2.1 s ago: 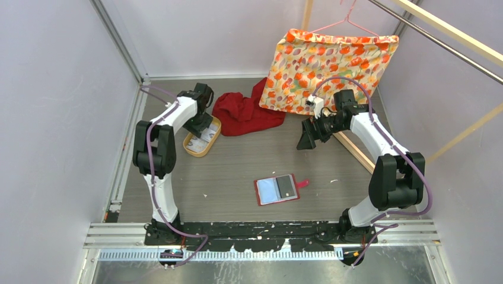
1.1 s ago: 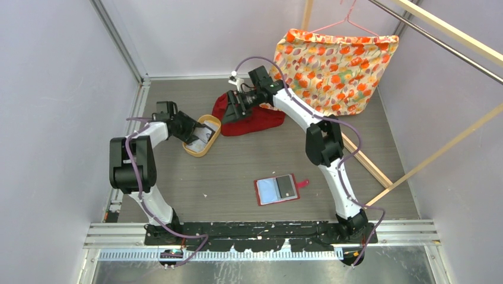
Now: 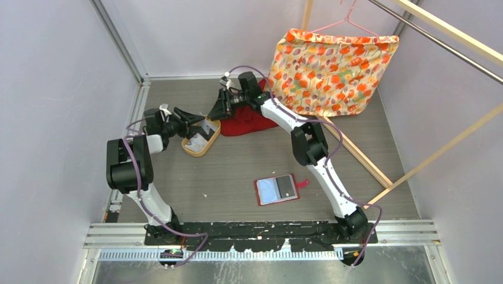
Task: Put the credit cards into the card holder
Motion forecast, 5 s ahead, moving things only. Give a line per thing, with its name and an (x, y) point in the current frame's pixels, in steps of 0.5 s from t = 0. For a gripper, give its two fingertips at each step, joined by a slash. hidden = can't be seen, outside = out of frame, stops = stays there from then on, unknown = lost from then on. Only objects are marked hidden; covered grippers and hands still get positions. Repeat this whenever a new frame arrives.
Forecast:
black credit card: (207, 131) (207, 131) (207, 131) (207, 129) (207, 126) (208, 124) (210, 123) (211, 121) (212, 119) (218, 120) (226, 125)
robot's left gripper: (202, 127)/(203, 118) (202, 127)/(203, 118) (202, 127)/(203, 118) (202, 127)/(204, 118) (203, 126)/(204, 117) (203, 126)/(204, 117) (202, 128)/(203, 119) (197, 130)/(200, 121) (193, 134)/(197, 124) (192, 131)/(199, 123) (191, 138)/(200, 129)
robot's right gripper: (207, 119)/(210, 121) (206, 123)/(209, 124) (207, 122)/(210, 123) (208, 122)/(209, 123) (211, 123)/(212, 123) (212, 124)/(212, 124) (216, 122)/(217, 122) (218, 123)/(218, 123) (218, 120)/(218, 120) (224, 119)/(224, 119) (231, 124)/(231, 124)

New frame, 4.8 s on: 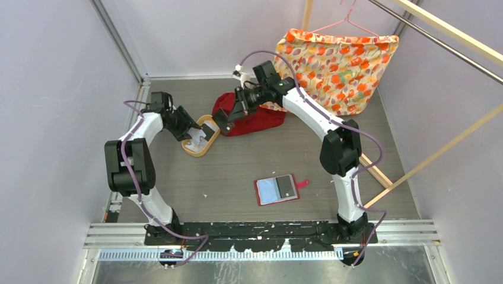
black credit card: (223, 122) (230, 132) (250, 133) (264, 129) (266, 129) (267, 130) (262, 165) (270, 172) (278, 164) (283, 168) (284, 173)
robot's left gripper: (193, 137)/(200, 129) (188, 138)/(199, 127) (214, 129)/(222, 125) (249, 136)/(254, 137) (260, 130)/(262, 131) (264, 130)/(264, 130) (255, 175)/(256, 175) (267, 169)/(267, 169) (277, 163)/(277, 163) (272, 166)/(275, 166) (262, 179)/(264, 178)
robot's right gripper: (228, 121)/(229, 121) (236, 129)/(236, 129) (256, 137)/(256, 136) (275, 130)/(275, 130) (274, 129)/(274, 129) (276, 135)/(277, 132) (290, 163)/(295, 150) (282, 168)/(285, 164) (278, 154)/(279, 153) (280, 155)/(280, 155) (283, 162)/(284, 162)

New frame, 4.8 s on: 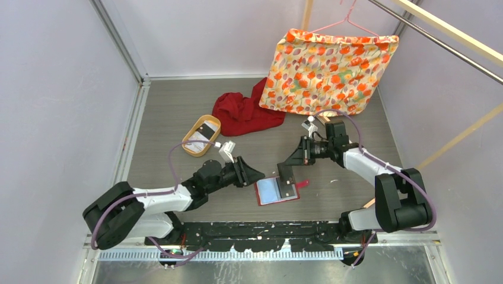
black credit card: (286, 174) (281, 170) (277, 165) (277, 165) (277, 170) (277, 174) (283, 175) (287, 175) (284, 178) (282, 181) (281, 182)
robot's left gripper: (260, 174)/(264, 174) (265, 185)/(268, 185) (275, 180)/(280, 179) (278, 174)/(279, 174) (276, 179)/(276, 179) (276, 184)/(277, 184) (267, 182)/(270, 183) (251, 181)/(264, 188) (256, 191)/(265, 193) (263, 193)/(267, 194) (264, 193)/(265, 193)
robot's right gripper: (285, 163)/(285, 163) (281, 161)/(281, 161) (277, 154)/(277, 154) (276, 155)/(277, 155) (278, 162)/(279, 161) (282, 167)/(282, 167) (291, 163)/(291, 163) (292, 168)/(292, 168) (288, 172)/(288, 172) stops

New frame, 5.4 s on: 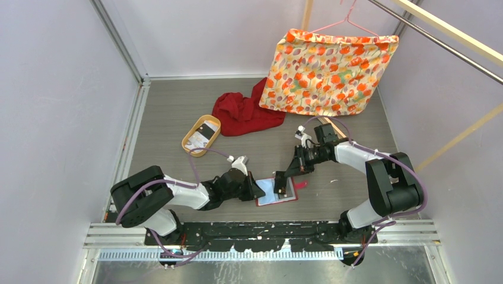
black credit card: (281, 183) (280, 184) (279, 187) (277, 188) (275, 188) (274, 190) stops
robot's right gripper: (285, 175)/(285, 175) (286, 176)/(286, 176) (283, 181)/(283, 181) (281, 181)/(281, 181) (278, 180)/(279, 180) (276, 182)/(277, 182) (272, 183)/(273, 183) (271, 182)/(272, 182) (271, 183)/(274, 184) (273, 185)/(276, 186) (271, 189)/(275, 189)

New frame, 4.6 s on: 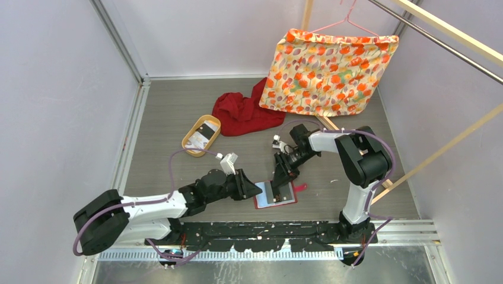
black credit card: (273, 191) (271, 192) (271, 192) (268, 193) (269, 193) (269, 193) (268, 193) (266, 193) (265, 194) stops
robot's right gripper: (273, 186)/(276, 186) (271, 190)/(275, 189) (272, 191)/(277, 189) (270, 194)/(276, 191) (270, 199)/(276, 195) (273, 195)/(277, 190) (272, 197)/(277, 193) (269, 198)/(273, 194) (274, 186)/(275, 186) (272, 191)/(272, 190) (271, 192)/(271, 191)

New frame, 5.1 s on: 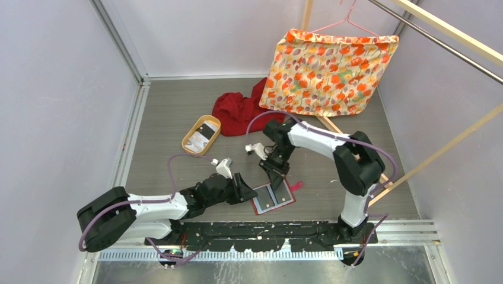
black credit card: (264, 198) (264, 198) (266, 197) (272, 196) (274, 198) (280, 194) (284, 189) hidden hidden hidden hidden
red card holder: (273, 196) (273, 196) (275, 197) (281, 198) (281, 198) (282, 195) (288, 191) (291, 191) stops
robot's left gripper: (250, 194)/(256, 193) (244, 201)/(254, 197) (255, 202)/(267, 195) (267, 202)/(276, 195) (261, 201)/(272, 196) (271, 195)/(276, 194) (270, 187)/(274, 186) (284, 185)/(295, 182) (296, 182)/(304, 180) (288, 175)/(290, 176) (292, 180)/(294, 181)
robot's right gripper: (274, 188)/(275, 188) (289, 180)/(291, 176) (289, 191)/(291, 188) (291, 191)/(293, 189) (291, 191)/(293, 189) (291, 190)/(293, 188) (295, 166)/(298, 163) (305, 155)/(309, 151) (301, 161)/(312, 151) (306, 170)/(313, 163) (302, 179)/(310, 174)

